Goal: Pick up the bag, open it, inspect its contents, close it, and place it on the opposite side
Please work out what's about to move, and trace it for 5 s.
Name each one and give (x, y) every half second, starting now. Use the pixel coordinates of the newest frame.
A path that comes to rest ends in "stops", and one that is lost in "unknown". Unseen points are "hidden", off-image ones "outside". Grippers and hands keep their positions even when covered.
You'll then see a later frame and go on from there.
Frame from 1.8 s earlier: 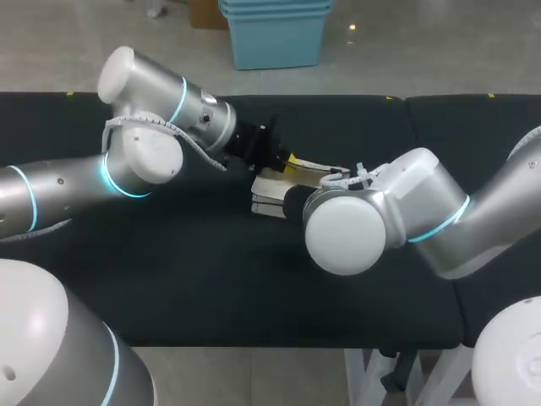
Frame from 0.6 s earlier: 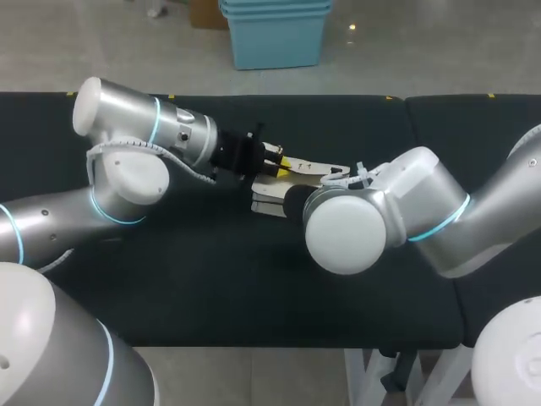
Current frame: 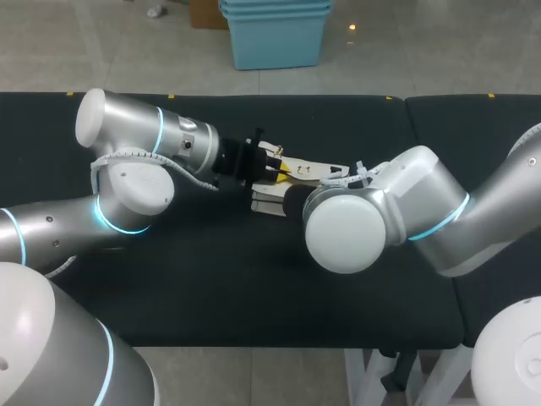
robot's left gripper: (284, 172) (286, 173) (283, 173) (287, 172) (283, 173) (287, 163) (276, 150) (257, 144) (264, 132) (255, 134) (255, 137)
robot's right gripper: (326, 200) (326, 200) (325, 200) (326, 200) (324, 199) (323, 201) (327, 191) (341, 169) (344, 159) (356, 150) (359, 149)

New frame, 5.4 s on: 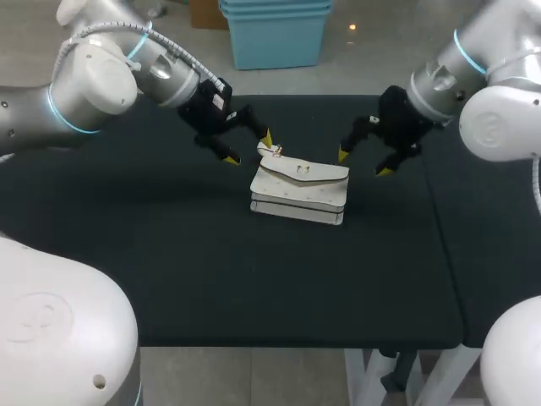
white handbag: (299, 189) (299, 189) (299, 189) (300, 189) (301, 189) (303, 189) (303, 189) (303, 189) (307, 188) (311, 186) (327, 179)
robot's left gripper: (251, 149) (256, 158) (260, 160) (265, 164) (266, 167) (267, 167) (267, 169) (257, 162) (236, 159) (221, 161) (211, 149)
robot's right gripper: (363, 163) (357, 173) (346, 175) (344, 180) (344, 181) (345, 181) (345, 183) (354, 180) (352, 189) (353, 185) (375, 176)

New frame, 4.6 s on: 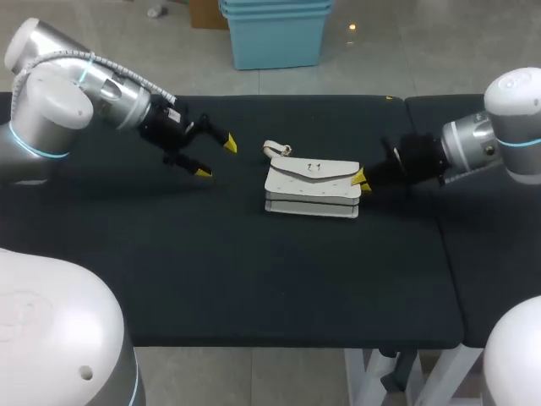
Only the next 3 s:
white handbag: (312, 186) (331, 177) (350, 167) (379, 153) (413, 136) (431, 126) (441, 122)
robot's left gripper: (218, 158) (211, 148) (207, 148) (173, 129) (161, 118) (156, 116) (153, 111)
robot's right gripper: (358, 184) (375, 176) (377, 173) (421, 144) (462, 124) (465, 120) (489, 110)

